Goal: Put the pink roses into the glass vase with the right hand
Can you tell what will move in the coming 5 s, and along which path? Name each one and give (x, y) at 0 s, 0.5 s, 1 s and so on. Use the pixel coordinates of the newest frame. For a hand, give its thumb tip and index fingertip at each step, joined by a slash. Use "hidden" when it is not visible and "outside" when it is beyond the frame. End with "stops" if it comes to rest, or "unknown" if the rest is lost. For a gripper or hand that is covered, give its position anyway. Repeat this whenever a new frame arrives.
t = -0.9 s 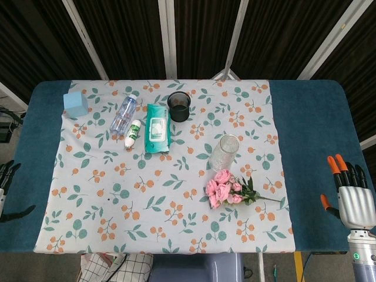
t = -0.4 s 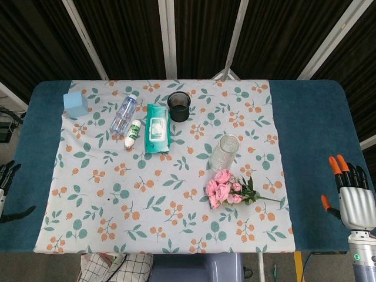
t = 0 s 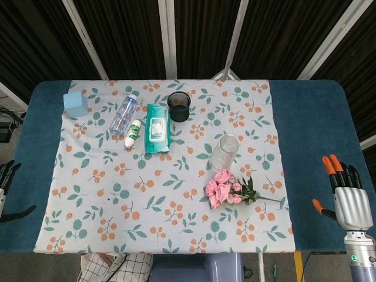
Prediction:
pink rose bouquet: (231, 190) (231, 190) (231, 190) (231, 192) (233, 192) (254, 175) (305, 119) (281, 102) (261, 86) (253, 101) (254, 120)
left robot hand: (35, 206)/(21, 164) (36, 207)/(21, 164) (36, 207)/(22, 164) (36, 207)/(22, 165) (36, 207)/(22, 165) (38, 208)/(23, 165) (39, 207)/(25, 165) (40, 208)/(27, 166) stops
right robot hand: (314, 200)/(325, 157) (277, 212)/(276, 168) (247, 211)/(243, 170) (231, 208)/(231, 177) (233, 201)/(233, 183) (257, 185)/(261, 165) (295, 124)/(322, 118) (271, 106)/(292, 105) (251, 89)/(273, 90) (245, 103)/(266, 104) (247, 122)/(267, 122)

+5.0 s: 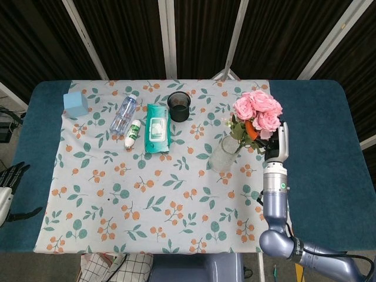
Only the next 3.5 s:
pink rose bouquet: (254, 120) (246, 125) (236, 122) (236, 125) stops
right robot hand: (247, 122)/(267, 122) (240, 128)/(260, 123) (229, 125)/(249, 119) (228, 127)/(247, 122) (224, 133)/(249, 121) (233, 150)/(256, 123) (259, 174)/(279, 135) (291, 194)/(306, 152)

